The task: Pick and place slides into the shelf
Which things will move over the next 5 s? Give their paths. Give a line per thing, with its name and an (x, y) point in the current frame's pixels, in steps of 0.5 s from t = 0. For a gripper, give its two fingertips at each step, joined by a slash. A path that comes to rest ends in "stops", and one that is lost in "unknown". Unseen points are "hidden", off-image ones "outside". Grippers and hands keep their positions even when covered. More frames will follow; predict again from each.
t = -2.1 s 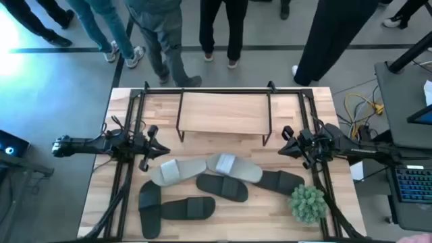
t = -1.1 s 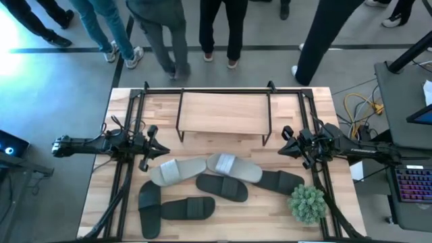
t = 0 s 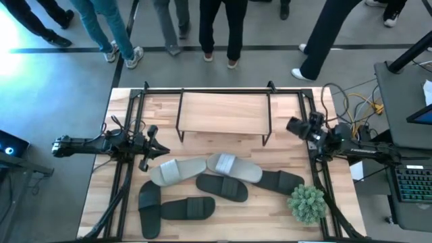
black slide sandal: (277, 182) (277, 182) (277, 182) (277, 182) (278, 182) (278, 181) (277, 177) (274, 174) (267, 173) (259, 163) (257, 139)
robot's right gripper: (288, 122)/(288, 122) (267, 132)/(267, 132) (282, 160)/(289, 158) (279, 182)/(289, 180) (277, 182)/(286, 181) (284, 179)/(287, 178) (277, 175)/(277, 175) (283, 178)/(283, 177) (271, 165)/(271, 164) (249, 139)/(249, 139) (248, 108)/(248, 108)

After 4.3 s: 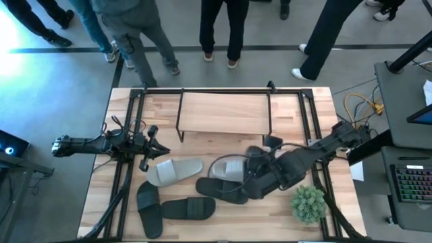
black slide sandal: (259, 171) (257, 147) (255, 123) (255, 140) (253, 165) (251, 159) (252, 153) (253, 152) (253, 149) (254, 145) (254, 142)
robot's right gripper: (255, 156)/(255, 156) (250, 112)/(250, 112) (255, 104)/(255, 103) (252, 128)/(252, 128) (250, 152)/(250, 151) (255, 142)/(255, 142) (252, 141)/(252, 141) (253, 145)/(253, 140) (256, 165)/(257, 161) (254, 175)/(254, 175) (255, 178)/(255, 178)

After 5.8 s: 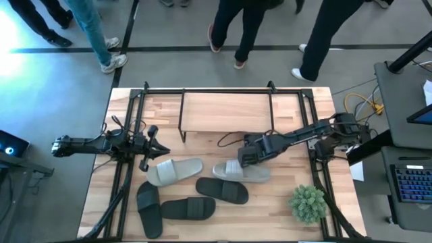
robot's right gripper: (253, 159)/(253, 159) (251, 167)/(252, 167) (253, 152)/(253, 152) (263, 144)/(263, 144) (248, 156)/(248, 156) (241, 151)/(241, 151) (243, 154)/(243, 154) (247, 168)/(252, 170) (235, 166)/(241, 169) (236, 166)/(236, 166) (233, 168)/(240, 171)

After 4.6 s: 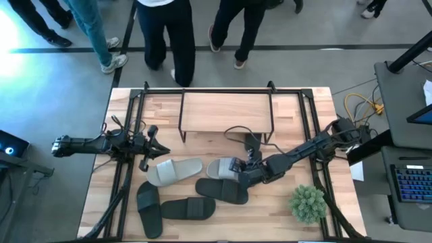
light gray slide sandal: (235, 171) (232, 170) (231, 169) (231, 169) (235, 170) (241, 178) (238, 174) (235, 148) (243, 127) (250, 112) (251, 112)
black slide sandal: (222, 190) (222, 190) (222, 190) (222, 190) (223, 191) (225, 195) (227, 200) stops
robot's right gripper: (236, 168)/(237, 168) (231, 168)/(238, 171) (227, 168)/(234, 170) (218, 169)/(225, 171) (225, 170)/(225, 171) (232, 178)/(232, 178) (229, 174)/(229, 174) (229, 141)/(230, 141) (238, 114)/(238, 115) (243, 96)/(243, 96) (250, 93)/(250, 93)

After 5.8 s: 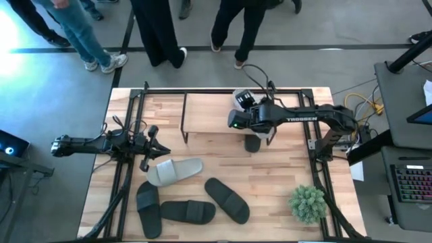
robot's left gripper: (171, 152)/(170, 152) (171, 152)/(170, 152) (171, 152)/(170, 152) (171, 152)/(170, 152) (171, 152)/(170, 152) (171, 152)/(170, 152) (171, 152)/(170, 152) (171, 152)/(170, 152) (171, 152)/(170, 152) (168, 146)/(168, 147) (159, 135)/(158, 135)
robot's right gripper: (247, 99)/(249, 103) (249, 103)/(253, 108) (239, 115)/(244, 116) (229, 110)/(230, 110) (233, 111)/(233, 111) (242, 110)/(242, 110) (245, 104)/(245, 104) (238, 106)/(238, 106) (217, 148)/(219, 145) (212, 161)/(218, 155) (209, 153)/(217, 149)

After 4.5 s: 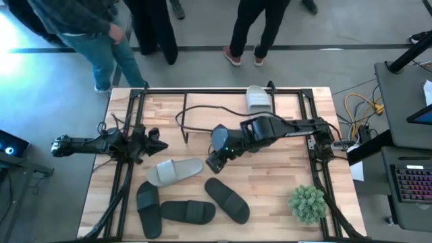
robot's left gripper: (168, 146)/(168, 147) (159, 135)/(158, 135) (161, 134)/(157, 134) (174, 137)/(172, 136) (167, 167)/(169, 166) (163, 182)/(166, 183) (151, 175)/(155, 176) (157, 172)/(161, 173) (159, 174)/(162, 175) (156, 176)/(160, 177) (162, 172)/(165, 173)
robot's right gripper: (212, 161)/(218, 155) (209, 153)/(217, 149) (217, 154)/(228, 150) (240, 136)/(252, 131) (249, 131)/(260, 127) (248, 126)/(259, 121) (248, 122)/(259, 116) (248, 122)/(259, 116) (248, 121)/(259, 115) (247, 117)/(259, 111) (246, 114)/(258, 108)

